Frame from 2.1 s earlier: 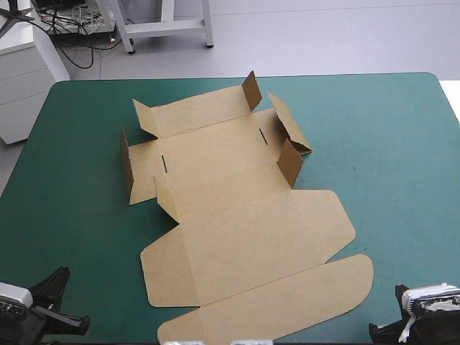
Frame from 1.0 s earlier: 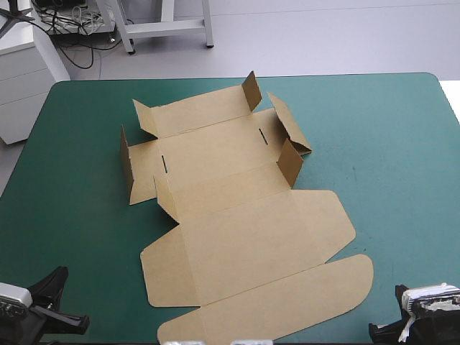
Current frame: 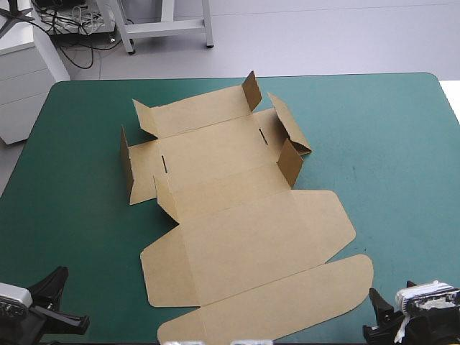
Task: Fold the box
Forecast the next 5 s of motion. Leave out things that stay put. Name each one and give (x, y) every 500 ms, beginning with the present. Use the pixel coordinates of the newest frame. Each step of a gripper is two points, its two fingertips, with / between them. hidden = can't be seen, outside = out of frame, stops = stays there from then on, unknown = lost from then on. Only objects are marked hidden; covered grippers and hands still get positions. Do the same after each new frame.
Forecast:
brown cardboard box: (240, 216) (240, 216) (240, 216) (240, 216) (240, 216) (249, 217) (263, 220) (263, 229) (250, 235) stops
right gripper: (371, 289)/(409, 281) (368, 238)/(399, 224) (334, 178)/(355, 166) (295, 156)/(313, 146) (284, 159)/(298, 153) (288, 161)/(295, 157) (292, 159)/(296, 156) (282, 164)/(285, 160) (253, 165)/(254, 160) (246, 159)/(249, 150) (244, 152)/(250, 137)

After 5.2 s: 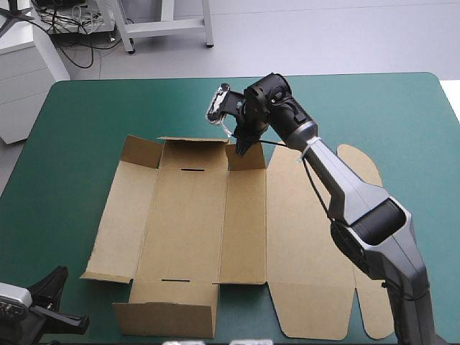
left gripper: (61, 267)/(66, 268) (61, 267)/(66, 268) (61, 267)/(66, 268) (61, 267)/(66, 268) (62, 268)/(73, 270) (63, 268)/(84, 274) (69, 260)/(98, 268) (92, 227)/(117, 233) (116, 204)/(130, 209) (117, 213)/(124, 218) (119, 223)/(117, 227)
right gripper: (243, 149)/(250, 133) (316, 173)/(333, 159) (388, 199)/(414, 188) (387, 259)/(419, 249) (378, 276)/(411, 269) (375, 279)/(408, 273) (375, 279)/(408, 273) (372, 281)/(405, 275) (369, 283)/(402, 278) (368, 285)/(402, 280) (368, 287)/(402, 282)

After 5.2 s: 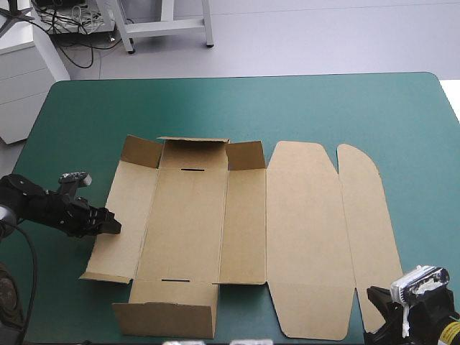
brown cardboard box: (248, 236) (250, 236) (251, 236) (256, 231) (255, 230) (238, 237) (238, 242) stops
left gripper: (119, 227)/(114, 231) (142, 228)/(123, 235) (137, 231)/(133, 234) (156, 183)/(156, 187) (181, 145)/(182, 149) (214, 140)/(214, 144) (215, 149)/(214, 153) stops
right gripper: (368, 288)/(402, 283) (368, 288)/(402, 283) (368, 288)/(402, 283) (368, 288)/(402, 283) (368, 288)/(402, 283) (368, 287)/(401, 283) (367, 288)/(393, 283) (365, 289)/(377, 283) (361, 280)/(387, 268) (363, 231)/(390, 221) (349, 173)/(369, 167)

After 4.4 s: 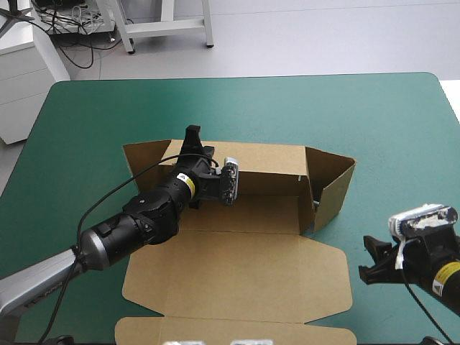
brown cardboard box: (236, 243) (236, 243) (236, 243) (235, 243) (233, 244) (230, 245) (224, 244) (218, 244) (219, 244) (220, 243) (224, 243)
right gripper: (364, 237)/(392, 226) (350, 179)/(372, 173) (335, 144)/(351, 140) (318, 139)/(330, 136) (310, 152)/(318, 147) (308, 183)/(314, 176) (298, 204)/(304, 197) (294, 210)/(305, 200) (293, 208)/(308, 197) (287, 202)/(303, 192) (282, 197)/(300, 185)

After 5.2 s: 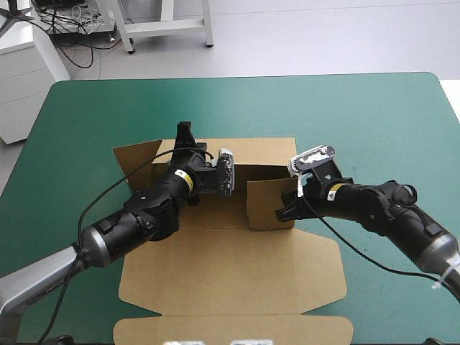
brown cardboard box: (227, 242) (231, 239) (231, 239) (231, 239) (231, 241) (235, 245) (241, 240) (257, 232) (274, 227) (277, 219) (275, 226)
left gripper: (204, 144)/(203, 149) (203, 146)/(203, 150) (203, 146)/(202, 150) (201, 146)/(200, 151) (202, 154)/(201, 163) (208, 174)/(205, 195) (191, 173)/(196, 201) (118, 139)/(147, 152) (78, 132)/(106, 138) (80, 185)/(109, 191) (73, 234)/(101, 241)
right gripper: (282, 195)/(300, 183) (280, 188)/(298, 177) (274, 181)/(293, 170) (277, 175)/(290, 167) (280, 171)/(287, 168) (278, 170)/(285, 167) (290, 162)/(297, 159) (307, 150)/(313, 148) (318, 140)/(324, 138) (312, 135)/(317, 134) (308, 145)/(314, 145)

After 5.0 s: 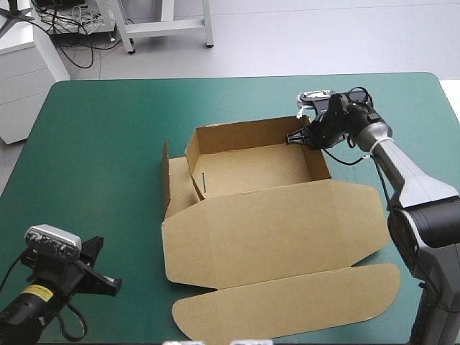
brown cardboard box: (275, 226) (274, 226) (274, 226) (274, 226) (275, 226) (283, 215) (293, 176) (289, 174) stops
left gripper: (73, 232)/(102, 239) (65, 247)/(94, 253) (58, 249)/(88, 256) (58, 249)/(88, 256) (58, 249)/(88, 256) (58, 249)/(88, 256) (60, 250)/(90, 257) (68, 250)/(100, 260) (70, 233)/(103, 242) (75, 185)/(105, 190) (83, 154)/(110, 157)
right gripper: (308, 145)/(314, 144) (308, 146)/(321, 144) (308, 149)/(327, 147) (308, 158)/(325, 155) (310, 165)/(323, 163) (325, 157)/(331, 155) (350, 123)/(356, 122) (352, 120)/(358, 118) stops

